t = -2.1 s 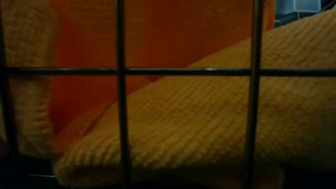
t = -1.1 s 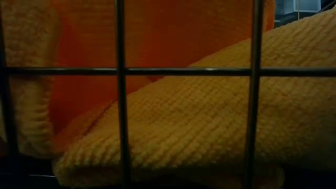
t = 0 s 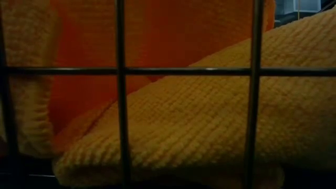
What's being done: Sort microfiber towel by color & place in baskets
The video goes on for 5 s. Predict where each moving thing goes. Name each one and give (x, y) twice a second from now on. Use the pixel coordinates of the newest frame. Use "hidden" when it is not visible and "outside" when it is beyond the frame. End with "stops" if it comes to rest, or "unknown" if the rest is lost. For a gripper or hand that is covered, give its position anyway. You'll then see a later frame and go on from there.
blue microfiber towel: hidden hidden hidden hidden hidden (298, 11) (289, 15) (278, 19) (276, 20) (276, 21) (274, 24)

